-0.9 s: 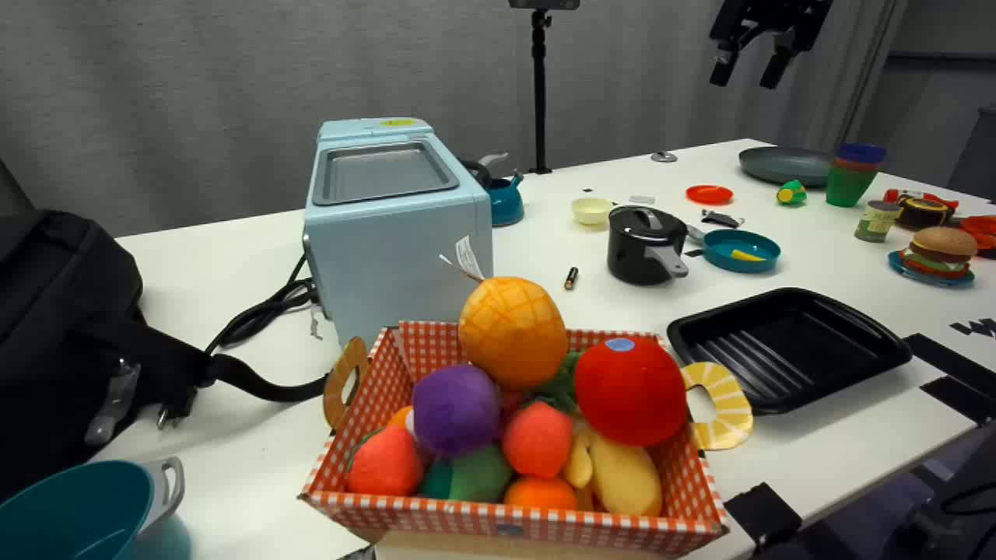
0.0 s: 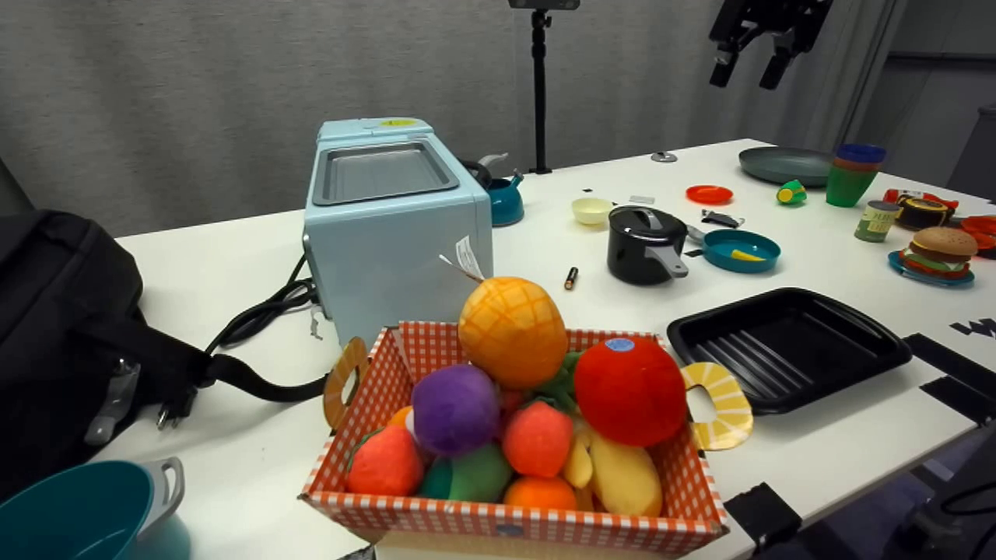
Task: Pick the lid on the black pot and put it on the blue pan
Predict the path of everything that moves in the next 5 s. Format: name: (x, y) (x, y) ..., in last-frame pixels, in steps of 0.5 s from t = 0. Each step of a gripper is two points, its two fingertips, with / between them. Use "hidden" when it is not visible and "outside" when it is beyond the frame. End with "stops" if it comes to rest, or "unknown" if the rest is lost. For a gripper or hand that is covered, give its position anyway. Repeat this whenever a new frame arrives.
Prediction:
glass lid with gray handle: (646, 222) (646, 222) (646, 222) (646, 222) (646, 222) (646, 222) (646, 222) (646, 221) (642, 220) (642, 214) (666, 197)
black robot gripper: (717, 84)/(767, 87) (717, 84)/(767, 87) (716, 88)/(766, 91) (705, 124)/(755, 124) (682, 175)/(734, 170) (651, 204)/(701, 200) (629, 217)/(673, 216) (624, 216)/(653, 215) (629, 214)/(641, 213) (632, 207)/(639, 207) (654, 189)/(662, 189)

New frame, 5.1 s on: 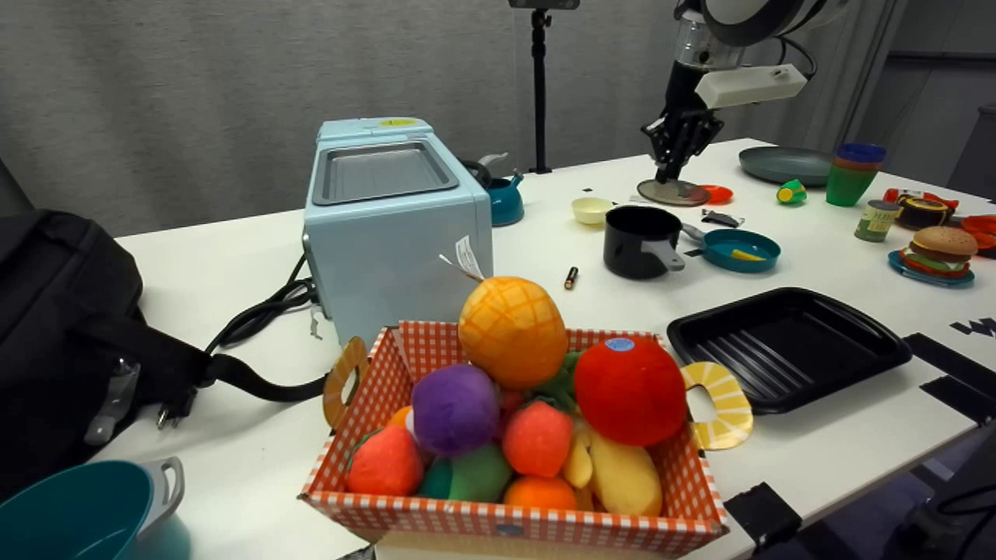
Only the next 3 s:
glass lid with gray handle: (674, 191) (714, 198) (737, 224) (745, 234) (745, 238) stops
black robot gripper: (661, 184)/(669, 184) (699, 190)/(707, 190) (722, 218)/(730, 216) (726, 221)/(738, 219) (709, 191)/(734, 187) (691, 162)/(730, 154) (679, 140)/(727, 131)

